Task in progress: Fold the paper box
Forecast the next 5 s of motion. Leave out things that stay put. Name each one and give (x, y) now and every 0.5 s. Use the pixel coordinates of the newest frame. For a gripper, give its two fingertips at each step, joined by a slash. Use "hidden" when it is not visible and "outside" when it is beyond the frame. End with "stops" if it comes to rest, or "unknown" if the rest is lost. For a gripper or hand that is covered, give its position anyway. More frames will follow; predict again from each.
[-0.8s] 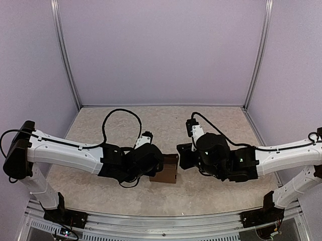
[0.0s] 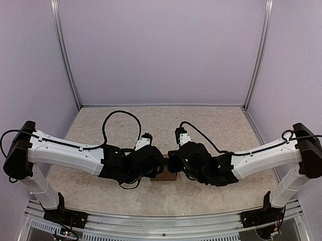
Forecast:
robot's left gripper: (149, 162)/(151, 162) (140, 166)/(154, 170) (147, 151)/(147, 151) (153, 163)/(153, 163) (154, 161)/(154, 161) (153, 161)/(153, 161) (153, 161)/(153, 161) (154, 160)/(154, 160) (151, 159)/(153, 159) (149, 138)/(149, 138) (153, 148)/(153, 148)
robot's right gripper: (169, 154)/(169, 154) (168, 160)/(168, 160) (168, 161)/(168, 161) (168, 161)/(168, 161) (171, 160)/(171, 160) (179, 152)/(179, 152) (176, 158)/(176, 158) (175, 161)/(175, 161) (177, 162)/(177, 162) (171, 179)/(171, 179) (176, 182)/(176, 182)

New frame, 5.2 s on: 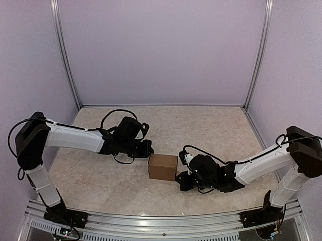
brown cardboard box: (163, 167) (165, 166) (167, 166) (164, 166) (160, 165) (161, 166) (165, 165) (167, 165) (169, 166) stops
robot's left gripper: (153, 152)/(153, 152) (151, 166)/(151, 166) (157, 169)/(157, 169) (156, 164)/(157, 164) (155, 161)/(155, 161) (157, 162)/(157, 162) (161, 162)/(161, 162) (159, 162)/(160, 162) (135, 146)/(153, 147) (109, 126)/(129, 125) (70, 118)/(90, 112)
robot's right gripper: (175, 179)/(175, 179) (177, 170)/(177, 170) (178, 166)/(178, 166) (171, 172)/(171, 172) (163, 170)/(163, 170) (170, 165)/(170, 165) (183, 162)/(183, 162) (195, 154)/(195, 153) (192, 147)/(208, 141) (206, 138)/(226, 133) (235, 127)/(253, 130)

